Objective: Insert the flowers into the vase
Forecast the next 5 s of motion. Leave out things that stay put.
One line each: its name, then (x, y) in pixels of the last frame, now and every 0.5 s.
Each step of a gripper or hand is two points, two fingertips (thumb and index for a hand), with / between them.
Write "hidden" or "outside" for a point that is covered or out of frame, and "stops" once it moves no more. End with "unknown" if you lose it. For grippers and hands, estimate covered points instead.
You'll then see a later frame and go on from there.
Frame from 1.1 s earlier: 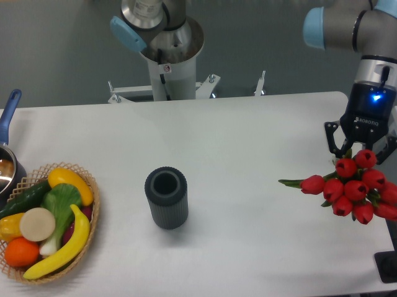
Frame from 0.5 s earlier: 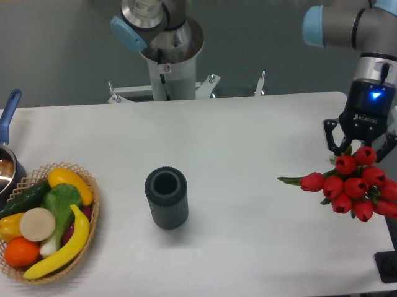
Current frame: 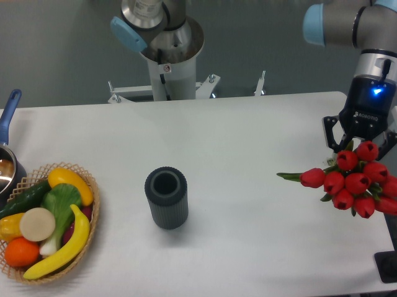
red tulip bouquet: (352, 178) (324, 182) (276, 173) (216, 152) (156, 131) (149, 140) (151, 152) (155, 164) (158, 173) (158, 177) (160, 180)
gripper: (355, 178)/(336, 172) (339, 186)/(320, 179) (282, 185)/(265, 174) (202, 159)/(187, 145) (167, 152)/(154, 138) (156, 161)/(144, 146) (158, 169)/(147, 154) (162, 178)/(151, 164) (166, 188)/(155, 174) stops

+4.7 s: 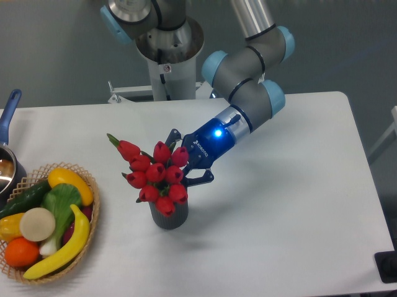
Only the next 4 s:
red tulip bouquet: (158, 178) (162, 181) (167, 181) (166, 172) (166, 169) (166, 169) (167, 170) (162, 162) (159, 157)
dark ribbed vase: (167, 198) (167, 198) (167, 198) (167, 198) (167, 198) (167, 198) (167, 198) (163, 192) (160, 188)
dark pen: hidden hidden hidden hidden hidden hidden (175, 257) (162, 239) (155, 230)
human hand: outside outside outside outside outside outside (144, 260)/(183, 241) (136, 239)/(172, 223) (132, 230)/(164, 215)
gripper: (163, 188)/(153, 175) (165, 192)/(155, 178) (176, 195)/(163, 180) (188, 197)/(163, 169) (189, 188)/(162, 159) (205, 174)/(176, 150) (306, 131)/(267, 122) (390, 99)/(345, 97) (387, 67)/(349, 57)

